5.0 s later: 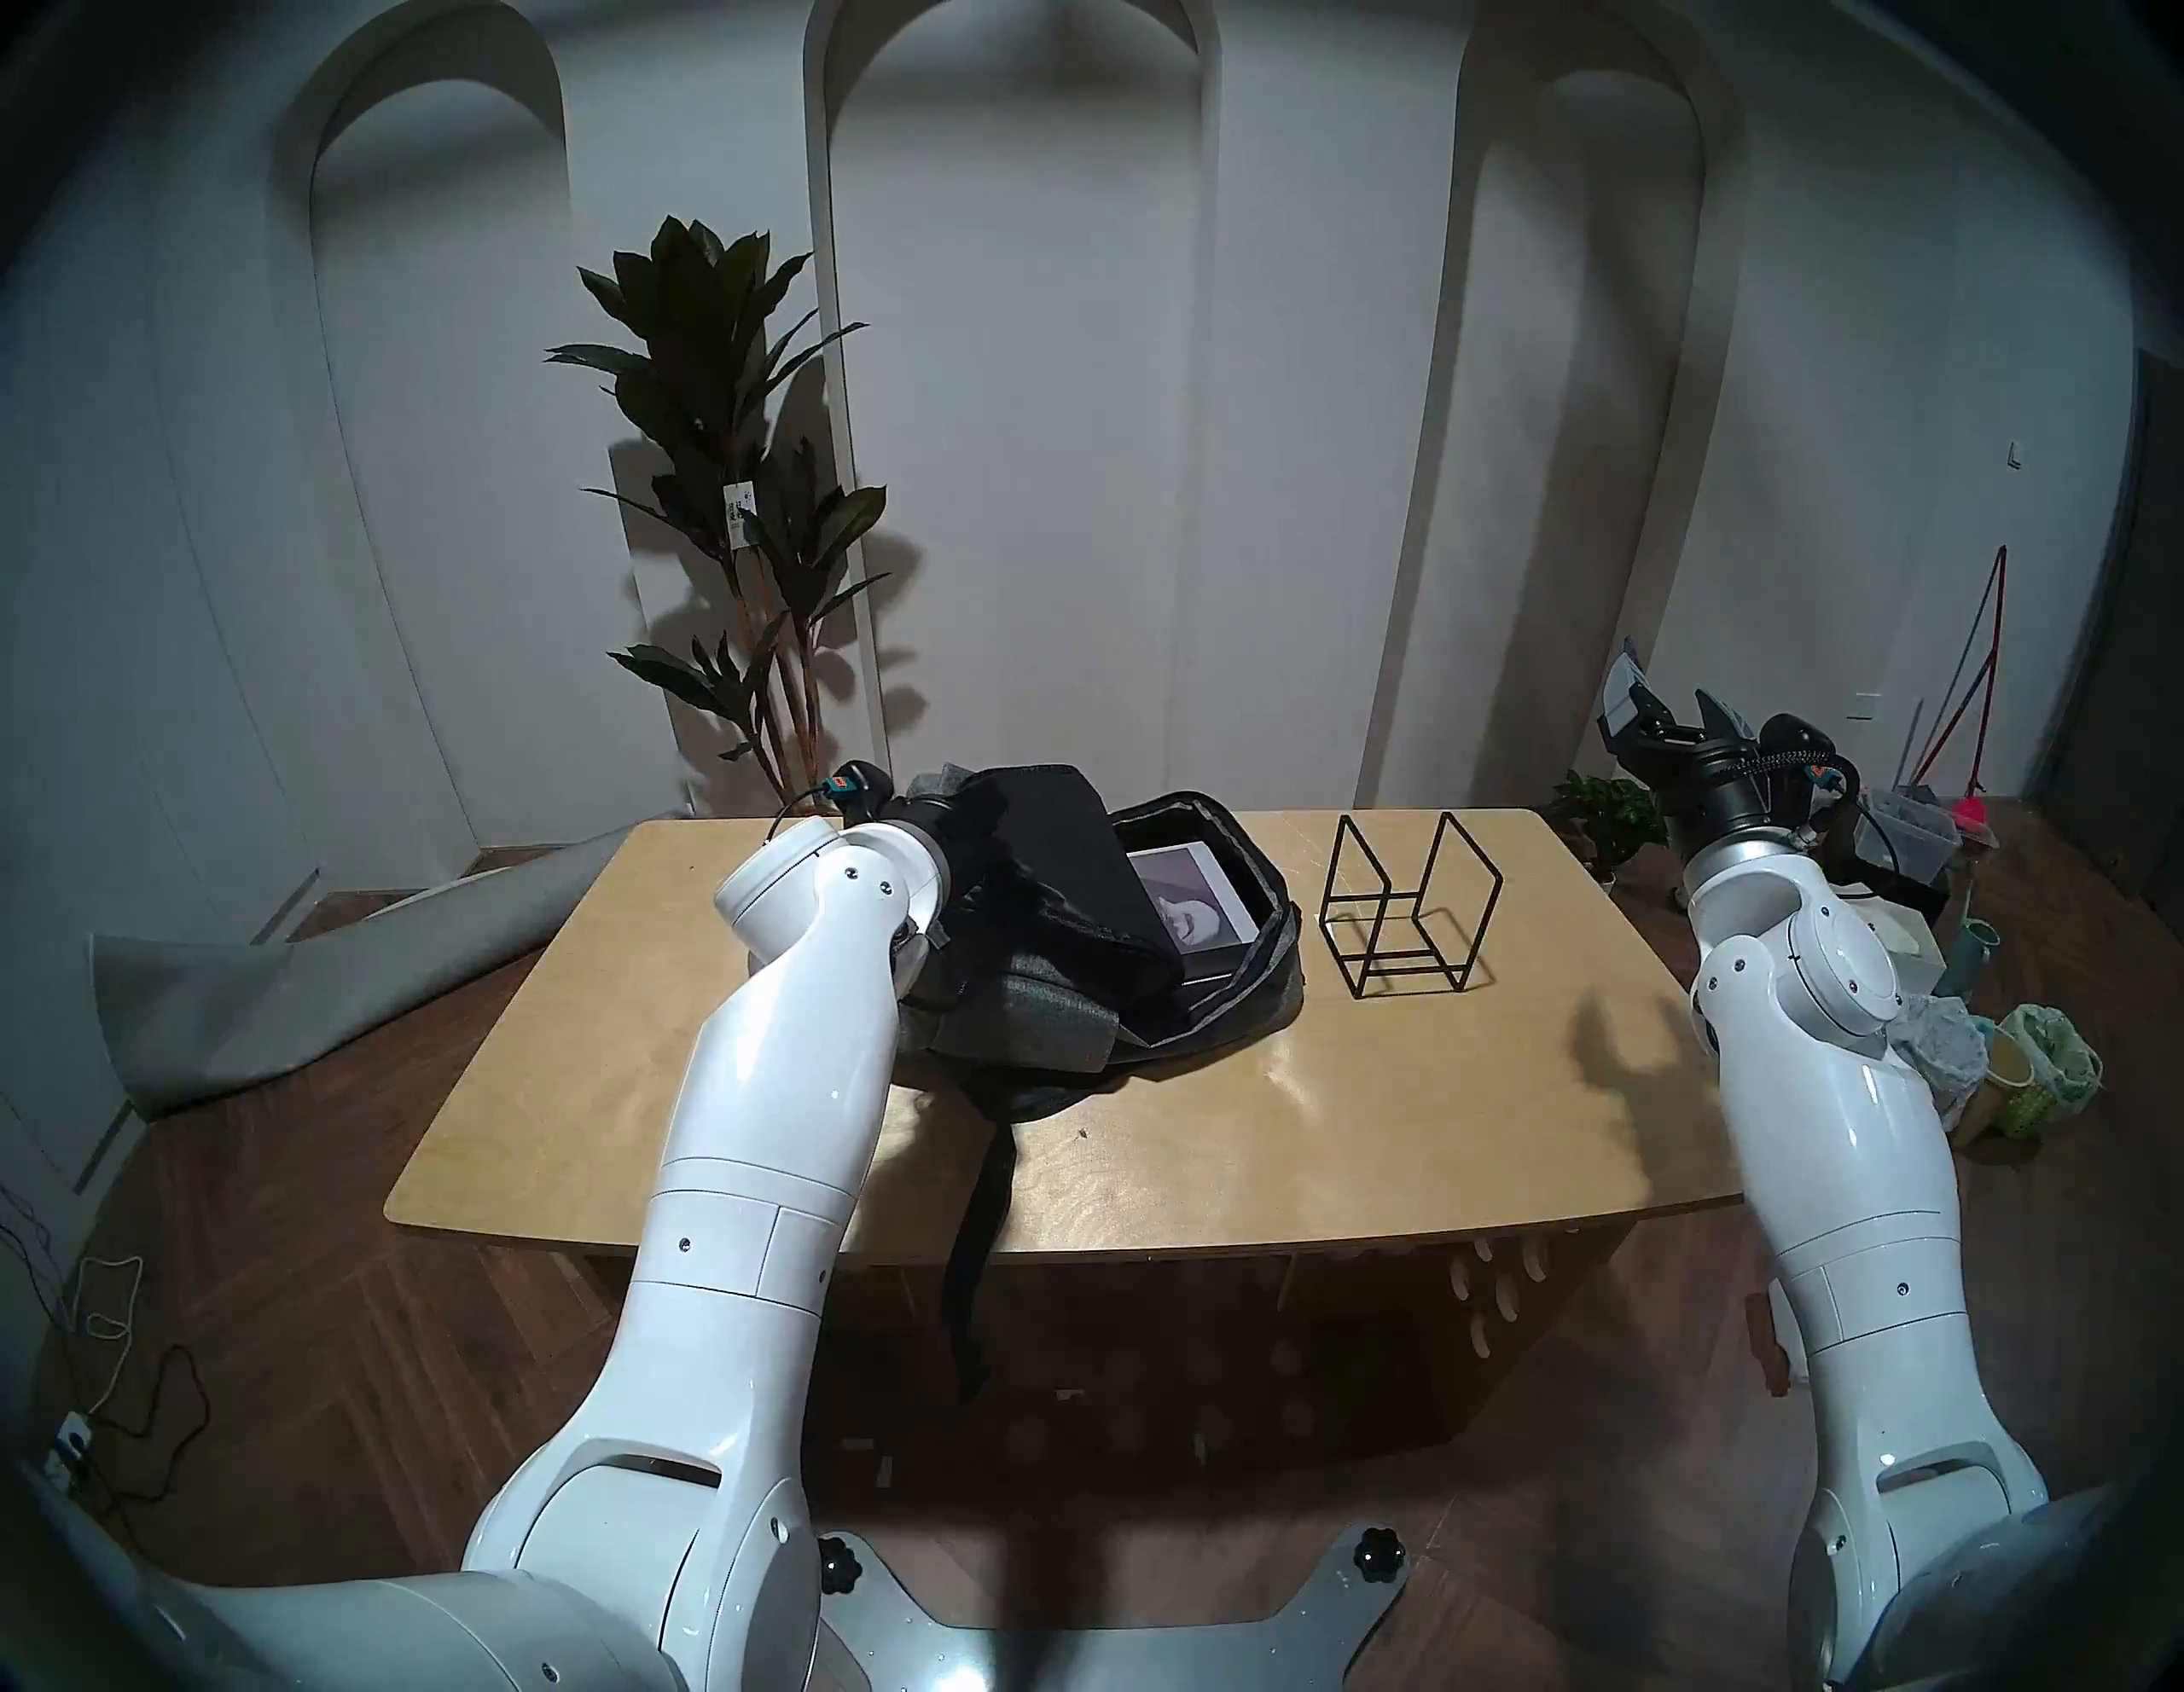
robot's left gripper: (956, 829)/(984, 803) (966, 830)/(987, 815) (974, 839)/(999, 824) (977, 848)/(1009, 831) (982, 863)/(1013, 849) (950, 871)/(991, 859) (972, 867)/(975, 866) (997, 823)/(1000, 822) (1085, 777)/(1088, 776) (1173, 768)/(1176, 768) (1230, 771)/(1233, 771)
robot's right gripper: (1683, 681)/(1606, 651) (1685, 689)/(1611, 657) (1687, 704)/(1616, 672) (1687, 714)/(1618, 682) (1688, 716)/(1620, 684) (1689, 713)/(1621, 680) (1692, 710)/(1625, 677) (1694, 714)/(1627, 680) (1711, 709)/(1643, 673) (1751, 724)/(1682, 684) (1789, 750)/(1720, 708)

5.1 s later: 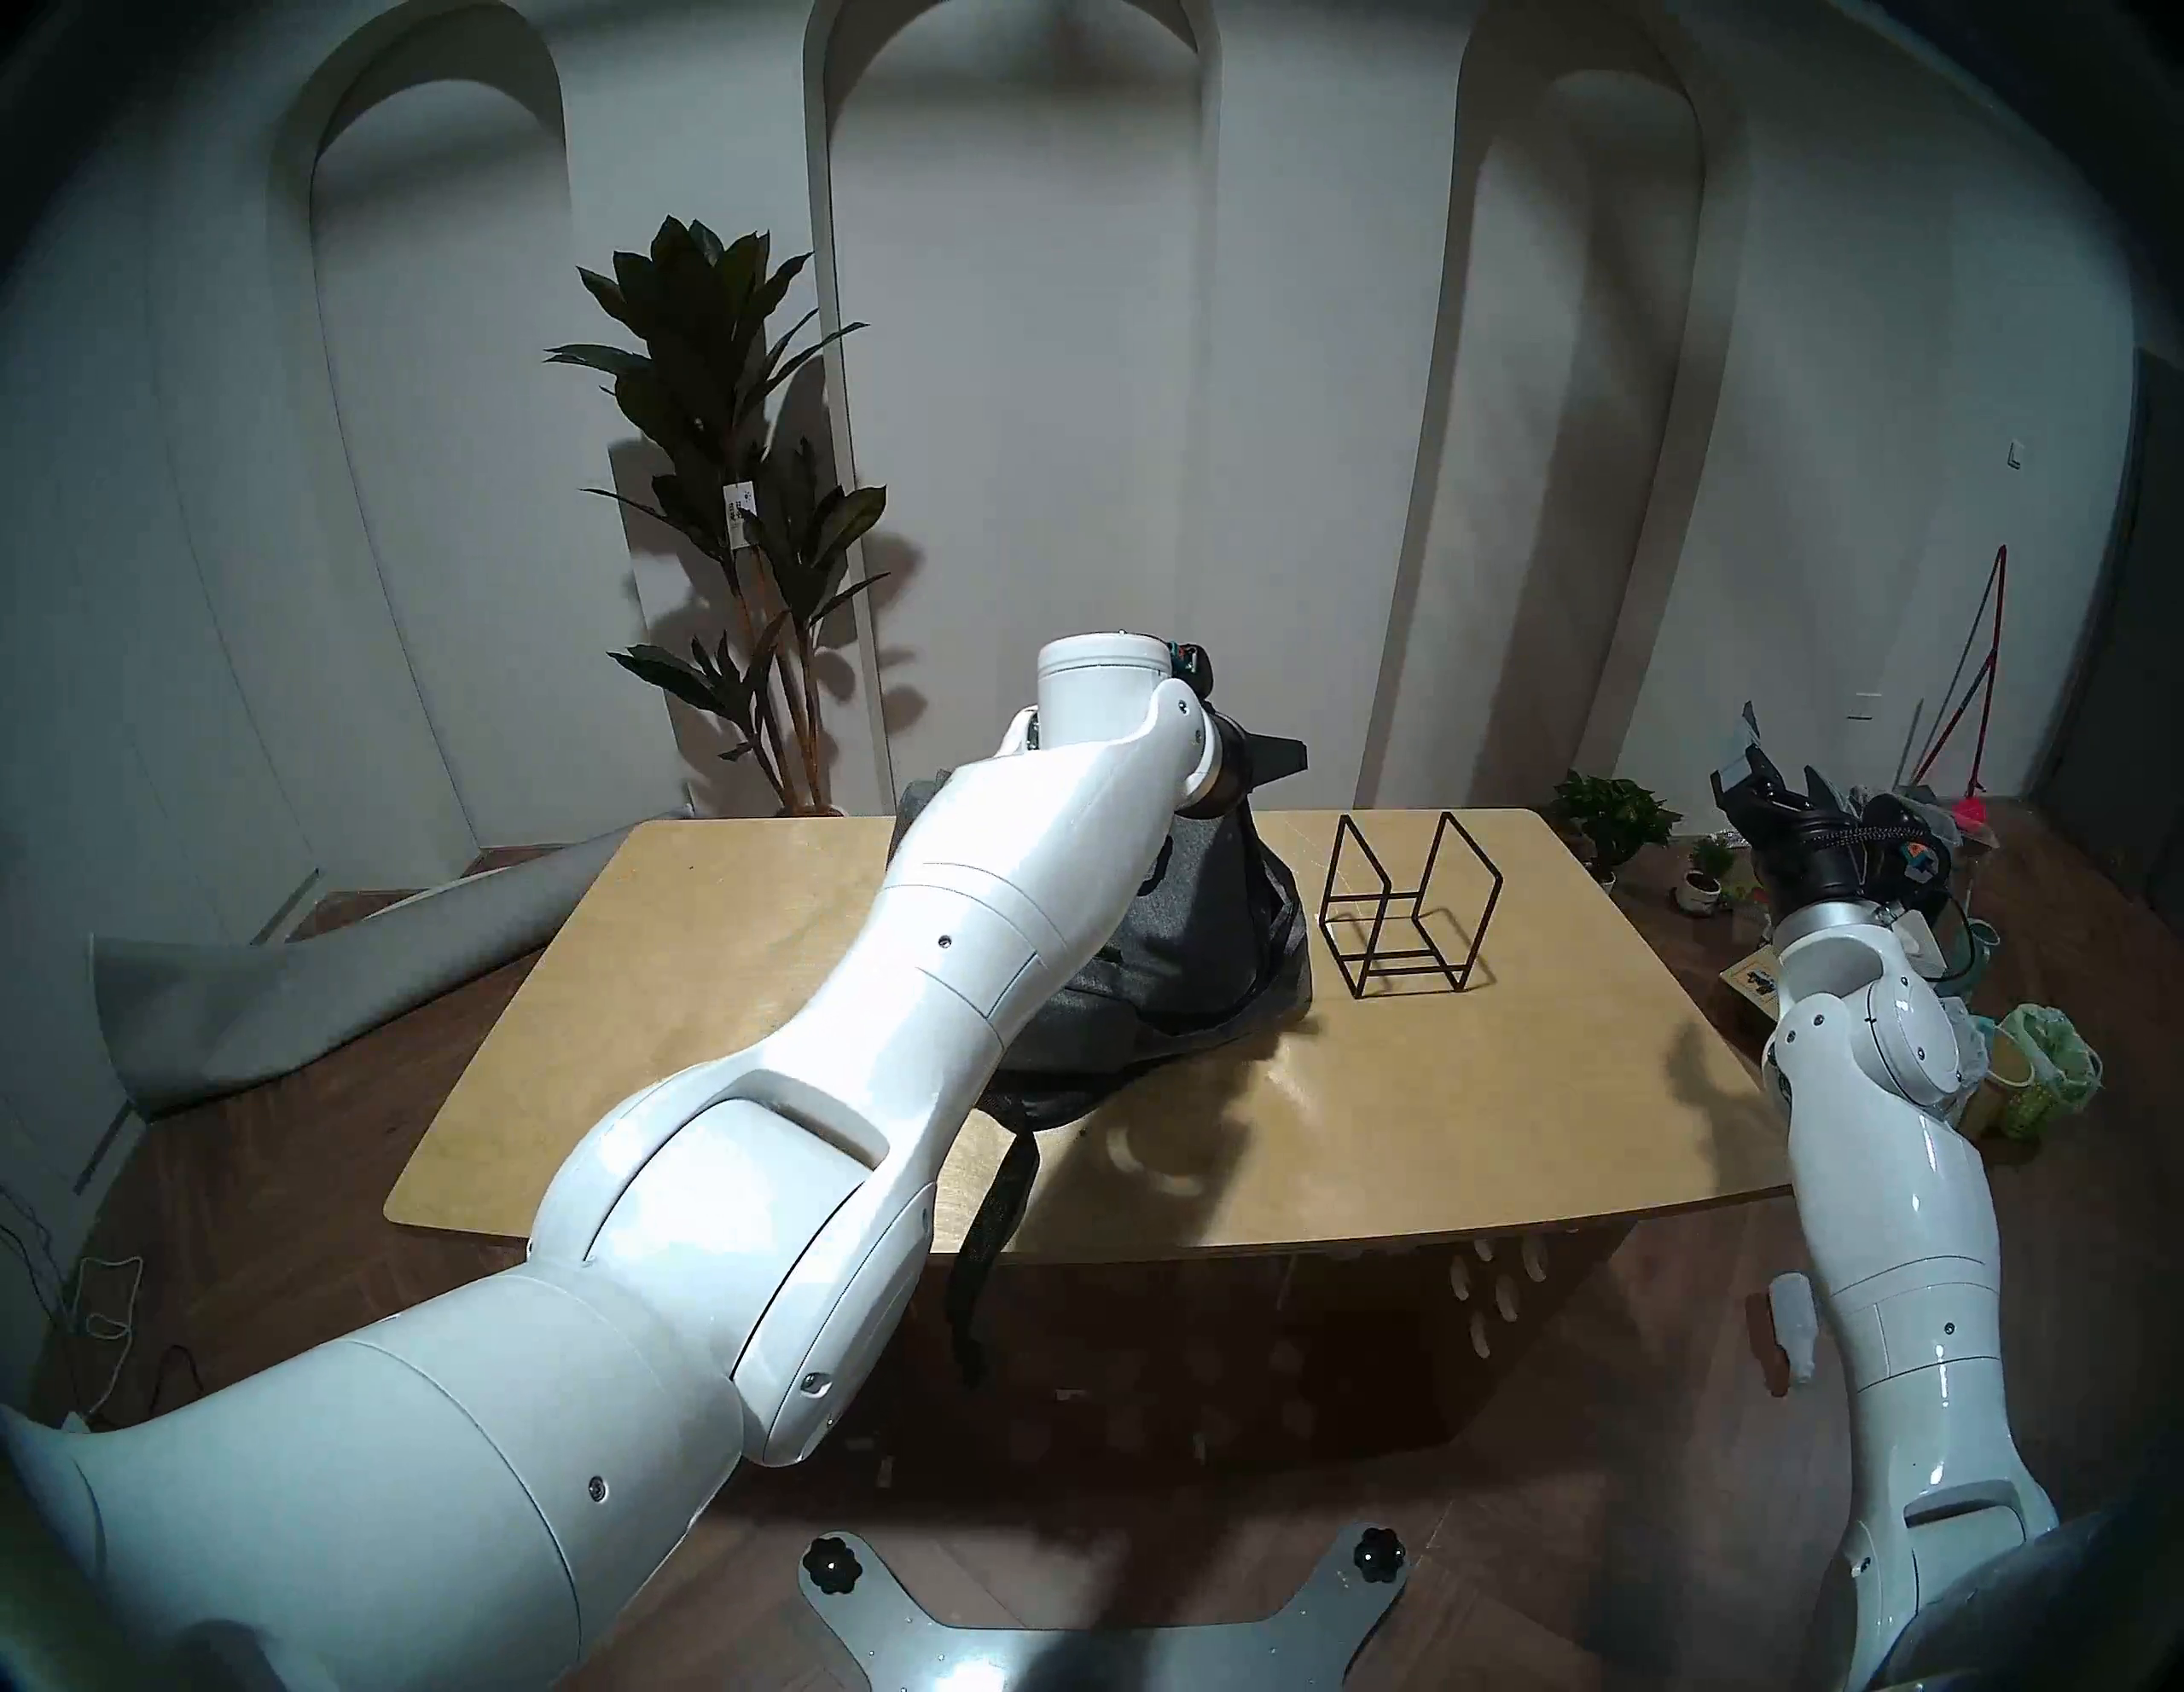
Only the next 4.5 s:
robot's left gripper: (1239, 778)/(1242, 777) (1268, 791)/(1271, 791) (1294, 802)/(1317, 803) (1287, 756)/(1379, 764) (1199, 625)/(1290, 630) (997, 649)/(1082, 646) (824, 707)/(907, 702) (706, 764)/(790, 759) (645, 755)/(732, 750) (636, 738)/(724, 732)
robot's right gripper: (1802, 760)/(1733, 717) (1855, 803)/(1787, 756) (1911, 836)/(1846, 785) (1933, 848)/(1869, 795) (1841, 792)/(1770, 749) (1712, 754)/(1637, 721) (1596, 757)/(1519, 733) (1519, 766)/(1442, 747) (1482, 785)/(1404, 767) (1474, 793)/(1395, 774)

